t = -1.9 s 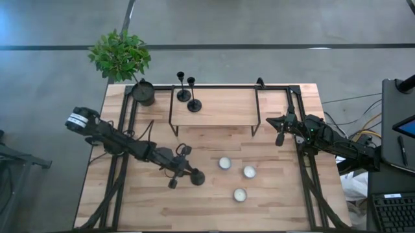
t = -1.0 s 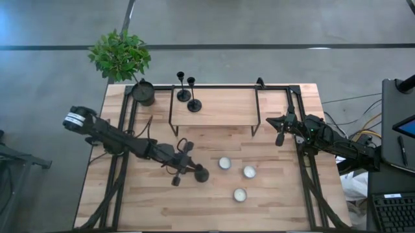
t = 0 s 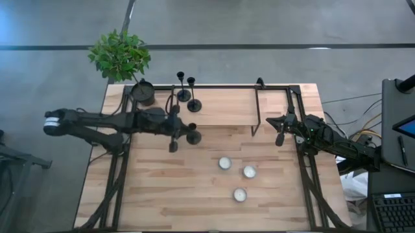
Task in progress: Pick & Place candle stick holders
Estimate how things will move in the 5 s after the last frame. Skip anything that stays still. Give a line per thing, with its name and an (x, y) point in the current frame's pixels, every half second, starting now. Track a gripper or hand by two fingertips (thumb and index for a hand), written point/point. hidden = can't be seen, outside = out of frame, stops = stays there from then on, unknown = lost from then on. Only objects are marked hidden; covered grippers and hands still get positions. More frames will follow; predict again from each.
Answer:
short black candlestick holder: (193, 135) (191, 126) (189, 117) (186, 109) (184, 108) stops
robot's left gripper: (194, 129)/(194, 129) (193, 118)/(193, 118) (190, 111)/(190, 111) (185, 100)/(185, 100) (181, 99)/(181, 99) (179, 98)/(179, 98) (179, 98)/(180, 99) (178, 97)/(180, 100) (171, 98)/(173, 102) (166, 112)/(167, 116) (171, 122)/(170, 127)

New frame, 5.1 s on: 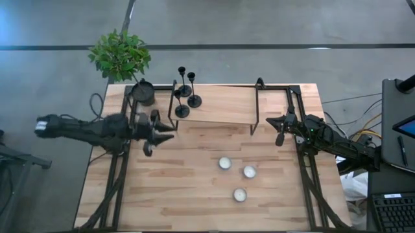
robot's left gripper: (173, 127)/(172, 133) (173, 133)/(173, 139) (169, 132)/(169, 138) (163, 125)/(164, 130) stops
robot's right gripper: (266, 119)/(266, 119) (266, 119)/(266, 119) (266, 119)/(266, 119) (266, 119)/(266, 119) (266, 119)/(266, 119) (266, 119)/(266, 119) (266, 119)/(266, 119) (266, 119)/(266, 119) (269, 111)/(269, 111) (286, 100)/(286, 100) (257, 103)/(257, 103)

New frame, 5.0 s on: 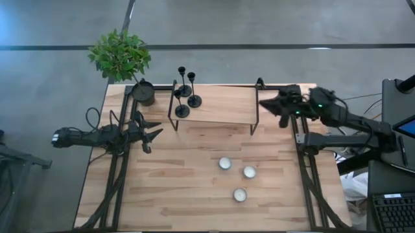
robot's right gripper: (257, 103)/(257, 103) (254, 140)/(254, 140) (255, 160)/(255, 160) (254, 172)/(256, 163) (254, 177)/(254, 164) (249, 179)/(248, 164) (249, 179)/(248, 165) stops

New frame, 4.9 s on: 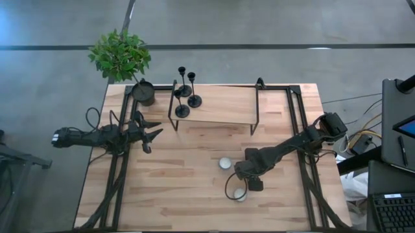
white tealight candle: hidden hidden hidden (250, 156) (246, 133) (248, 112) (243, 96) (234, 89) stops
robot's right gripper: (248, 179)/(247, 167) (248, 179)/(247, 167) (251, 177)/(250, 164) (247, 163)/(247, 150) (242, 141)/(242, 128) (244, 117)/(246, 106) (240, 106)/(242, 95) (230, 94)/(233, 83) (232, 95)/(234, 85) (231, 95)/(233, 85) (230, 97)/(232, 87)

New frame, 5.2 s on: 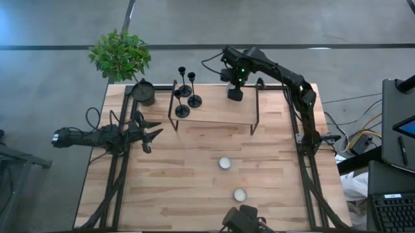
human hand: (249, 226)/(260, 221) (249, 226)/(260, 220) (249, 225)/(260, 219) (250, 224)/(261, 217) (249, 224)/(260, 216) (249, 224)/(260, 215) (251, 223)/(261, 215) (255, 227)/(268, 217) outside outside outside
robot's right gripper: (230, 97)/(231, 87) (230, 98)/(232, 88) (230, 98)/(232, 88) (231, 98)/(233, 88) (231, 99)/(233, 87) (231, 99)/(233, 86) (232, 96)/(233, 84) (234, 92)/(236, 79) (246, 98)/(249, 86) (251, 142)/(247, 125) (236, 162)/(233, 145)

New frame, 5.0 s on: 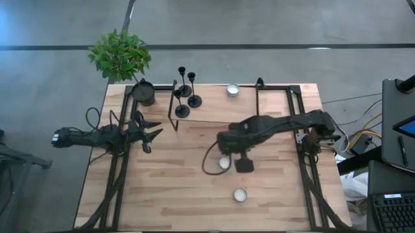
robot's right gripper: (236, 162)/(233, 145) (226, 169)/(224, 153) (226, 171)/(224, 156) (226, 171)/(224, 156) (226, 171)/(224, 156) (226, 171)/(224, 156) (223, 171)/(222, 157) stops

